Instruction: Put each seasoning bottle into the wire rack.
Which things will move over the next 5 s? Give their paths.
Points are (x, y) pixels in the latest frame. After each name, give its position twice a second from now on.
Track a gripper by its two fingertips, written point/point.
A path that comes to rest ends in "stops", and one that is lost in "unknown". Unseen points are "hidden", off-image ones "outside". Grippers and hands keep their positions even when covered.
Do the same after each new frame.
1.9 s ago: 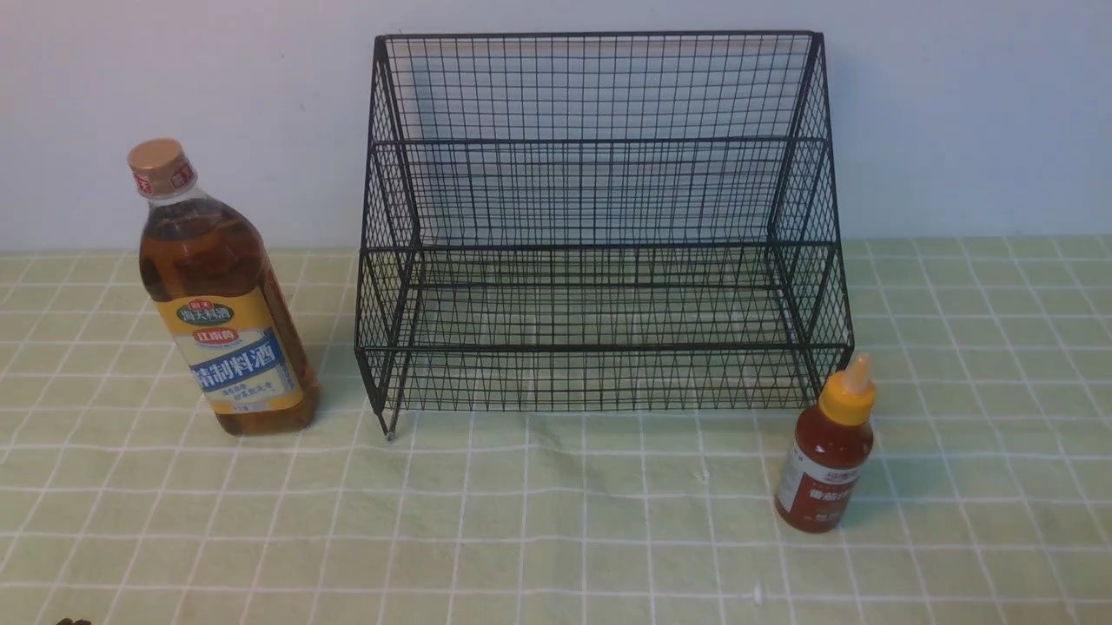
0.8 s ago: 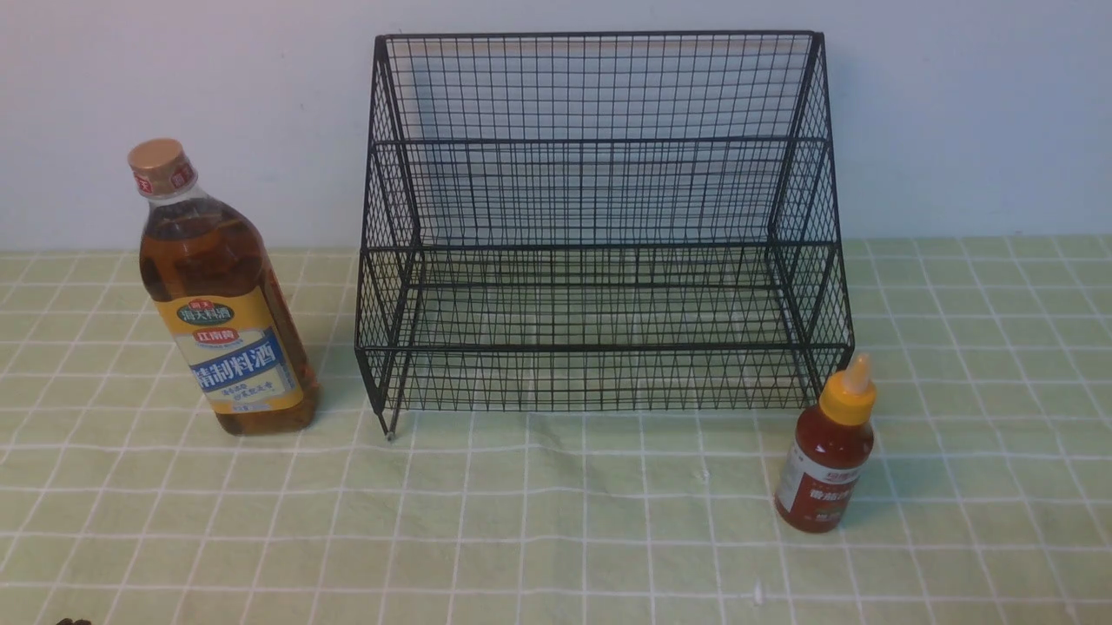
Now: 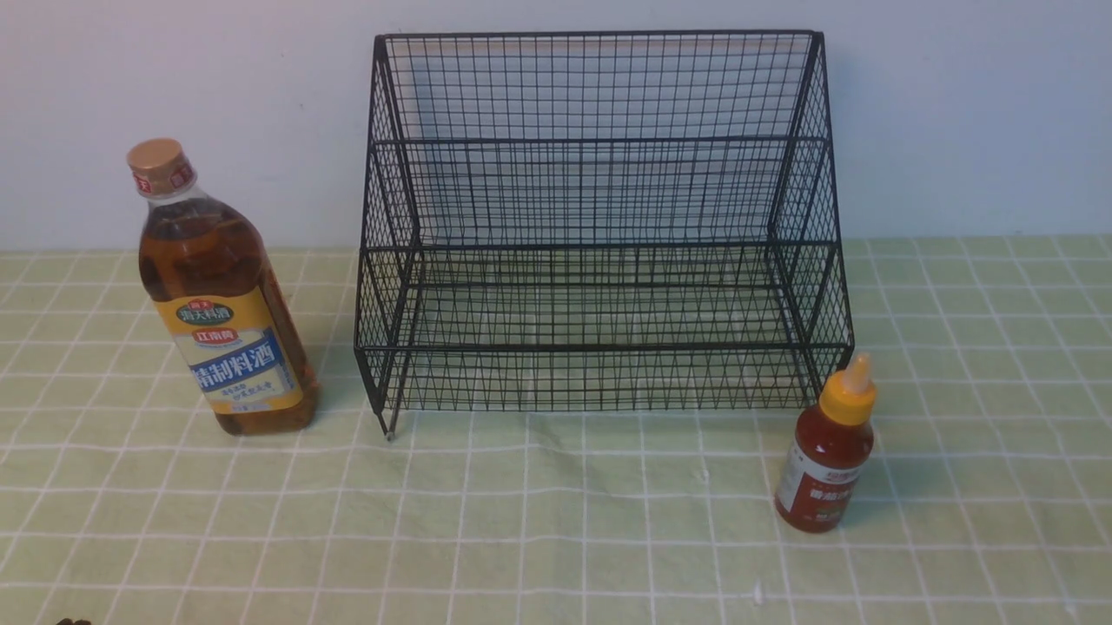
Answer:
red sauce bottle with yellow cap: (827, 453) (827, 453) (827, 453) (827, 453) (827, 453) (803, 332) (540, 242) (497, 298) (472, 319) stops
robot's left gripper: outside outside outside (34, 555)/(34, 555) (14, 539)/(14, 539) (14, 539)/(14, 539) (14, 539)/(14, 539) (18, 542)/(18, 542) (33, 543)/(33, 543) (117, 399)/(117, 399) (83, 87)/(83, 87)
robot's right gripper: outside outside (1002, 348)/(1020, 343) (868, 370)/(927, 351) (817, 414)/(867, 405) (828, 287)/(870, 276) (509, 171)/(549, 155) (466, 239)/(501, 224) (453, 300)/(506, 265) outside outside

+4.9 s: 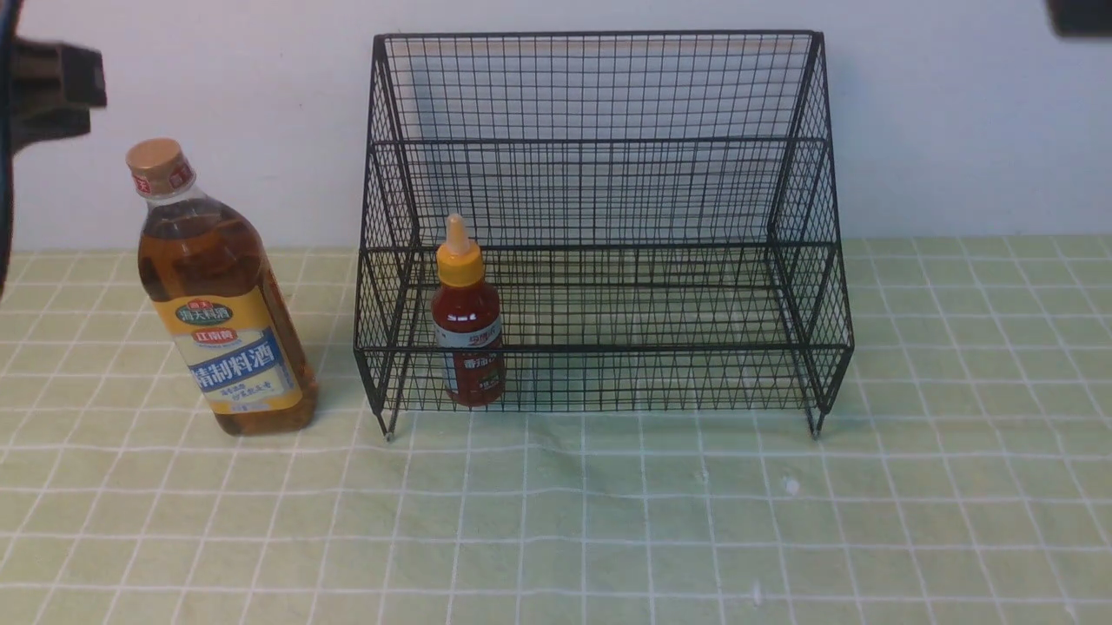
large amber cooking wine bottle: (221, 299) (221, 299) (221, 299) (220, 299) (212, 273) (222, 141) (344, 60) (467, 38) (496, 52) (477, 85) (475, 135)
robot's left gripper: (87, 115)/(87, 115) (125, 132)/(129, 132) (64, 126)/(176, 138) (119, 174)/(209, 184) (143, 187)/(196, 192) outside outside outside outside outside outside

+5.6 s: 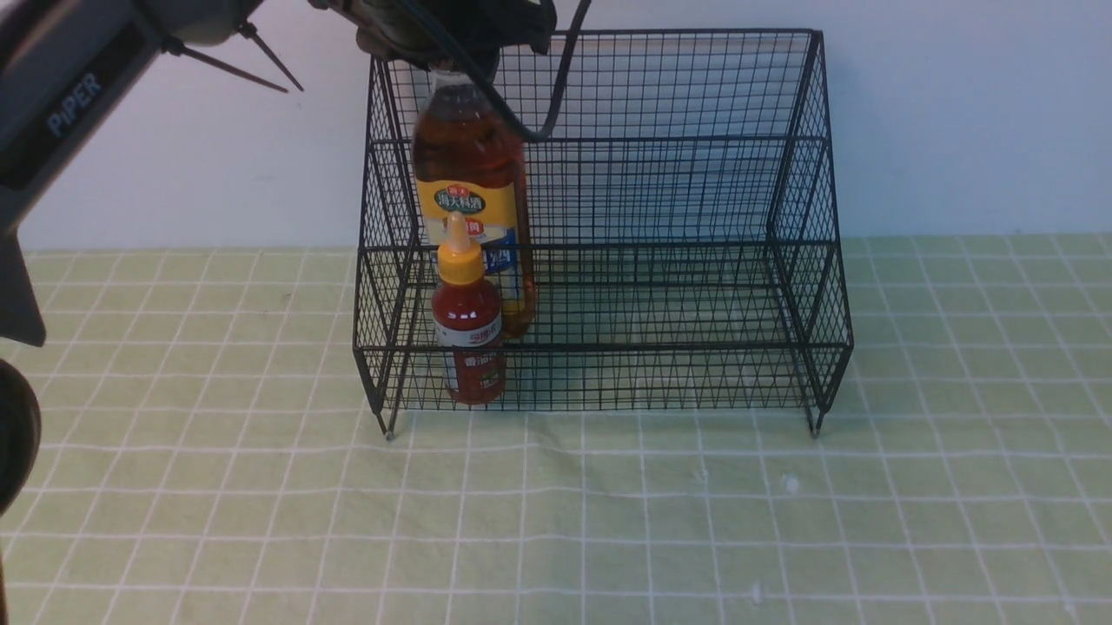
robot's left gripper: (446, 56)/(492, 65) outside outside (102, 146)/(102, 146) (131, 430)/(131, 430) (126, 379)/(126, 379) (115, 379)/(115, 379) (74, 595)/(74, 595) outside stops

